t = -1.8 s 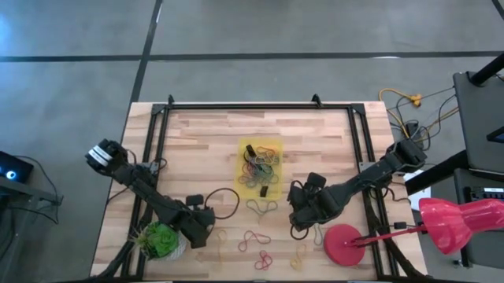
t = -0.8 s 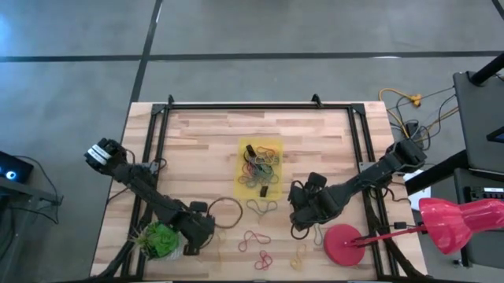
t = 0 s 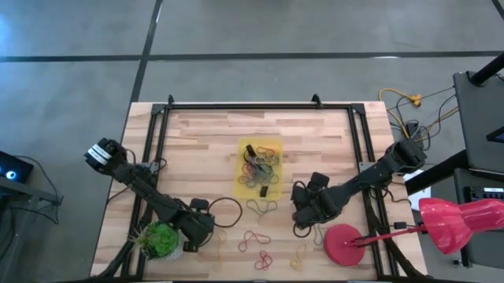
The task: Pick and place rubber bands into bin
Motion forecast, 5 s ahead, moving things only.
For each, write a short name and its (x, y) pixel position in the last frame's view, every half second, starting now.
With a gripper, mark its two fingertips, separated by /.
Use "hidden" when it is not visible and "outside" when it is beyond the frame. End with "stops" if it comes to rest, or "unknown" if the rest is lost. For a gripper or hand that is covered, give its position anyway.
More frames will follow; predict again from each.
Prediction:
robot's left gripper: (206, 227)/(205, 234) (207, 235)/(207, 236) (221, 224)/(221, 224) (232, 203)/(232, 203) (210, 209)/(210, 212) (209, 214)/(210, 218) (209, 214)/(209, 215) (224, 201)/(224, 201) (231, 177)/(231, 177) (256, 161)/(256, 161) (260, 160)/(260, 162)
robot's right gripper: (301, 199)/(305, 190) (301, 199)/(305, 190) (302, 202)/(305, 192) (302, 201)/(306, 192) (303, 201)/(307, 192) (303, 201)/(307, 191) (303, 201)/(307, 192) (303, 201)/(307, 192) (302, 200)/(307, 191) (303, 200)/(308, 191) (307, 209)/(312, 200)

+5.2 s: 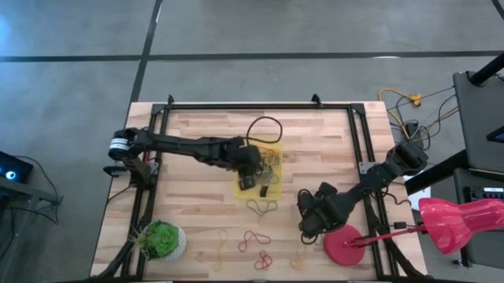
robot's left gripper: (251, 164)/(253, 169) (224, 197)/(226, 205) (208, 215)/(214, 222) (211, 227)/(217, 233) (218, 228)/(223, 233) (218, 226)/(224, 231) (219, 229)/(222, 232) (216, 233)/(219, 236) (221, 232)/(221, 232) (244, 206)/(244, 206) (262, 155)/(262, 155)
robot's right gripper: (307, 210)/(312, 201) (294, 219)/(298, 210) (273, 222)/(279, 215) (271, 227)/(278, 222) (274, 230)/(280, 224) (280, 227)/(286, 219) (281, 226)/(287, 218) (281, 225)/(287, 218) (281, 225)/(287, 217) (291, 224)/(297, 215) (313, 218)/(319, 209)

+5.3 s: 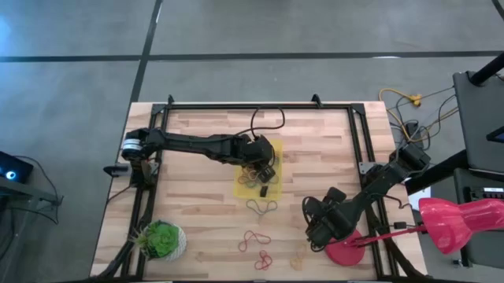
robot's left gripper: (265, 159)/(267, 161) (255, 196)/(257, 205) (243, 210)/(247, 219) (239, 221)/(244, 229) (249, 222)/(253, 231) (243, 217)/(248, 224) (244, 214)/(250, 222) (245, 213)/(250, 221) (251, 212)/(256, 219) (252, 211)/(258, 218) (251, 208)/(256, 215)
robot's right gripper: (315, 215)/(321, 206) (302, 231)/(303, 220) (328, 219)/(333, 210) (335, 214)/(338, 204) (333, 206)/(333, 196) (334, 203)/(334, 193) (334, 208)/(333, 198) (333, 206)/(332, 199) (333, 202)/(332, 195) (330, 193)/(330, 192) (299, 191)/(299, 191)

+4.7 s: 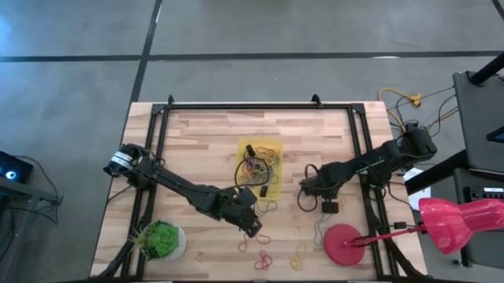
robot's left gripper: (252, 210)/(258, 217) (240, 196)/(246, 204) (213, 180)/(219, 187) (208, 175)/(213, 184) (202, 171)/(205, 181) (203, 174)/(206, 184) (211, 178)/(213, 188) (220, 189)/(223, 198) (220, 194)/(225, 201) stops
robot's right gripper: (328, 193)/(328, 193) (277, 188)/(277, 188) (263, 175)/(263, 175) (259, 177)/(261, 168) (263, 194)/(265, 182) (270, 209)/(272, 196) (293, 230)/(293, 217) (320, 223)/(323, 211) (327, 216)/(321, 206) (325, 223)/(321, 212) (324, 222)/(320, 213)

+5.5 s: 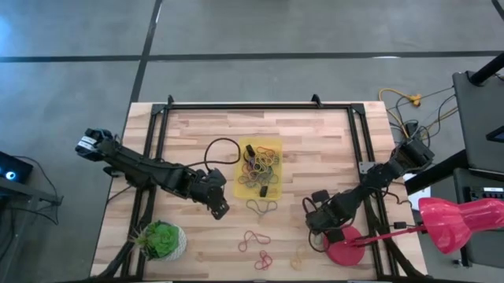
gray rubber band: (322, 227) hidden hidden hidden (264, 172) (264, 172) (264, 172) (264, 172) (264, 172) (264, 172) hidden
robot's left gripper: (221, 194)/(226, 201) (221, 194)/(226, 201) (221, 193)/(226, 201) (221, 190)/(225, 198) (222, 190)/(226, 198) (227, 193)/(230, 201) (227, 195)/(231, 203) (227, 195)/(231, 203) (226, 197)/(230, 205) (226, 198)/(229, 206) (225, 205)/(228, 213)
robot's right gripper: (321, 217)/(321, 217) (307, 212)/(307, 212) (273, 162)/(273, 162) (271, 175)/(273, 169) (282, 215)/(283, 203) (302, 255)/(298, 243) (299, 256)/(296, 246) (291, 250)/(290, 249) (286, 227)/(286, 227) (267, 167)/(267, 167) (264, 173)/(264, 173)

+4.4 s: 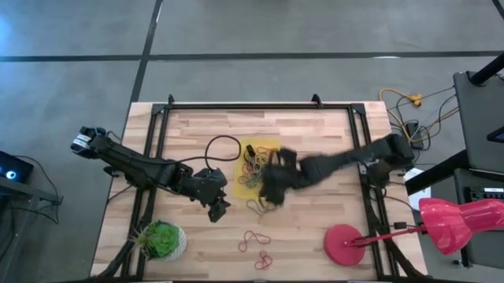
robot's left gripper: (226, 197)/(230, 205) (224, 205)/(228, 213) (225, 205)/(228, 213) stops
robot's right gripper: (270, 178)/(270, 178) (264, 172)/(264, 172) (264, 180)/(264, 173) (269, 227)/(266, 217) (262, 223)/(262, 215) (261, 219)/(261, 213) (261, 212)/(262, 209) (263, 213)/(263, 213) (258, 221)/(258, 221) (250, 202)/(250, 202) (255, 167)/(255, 167)

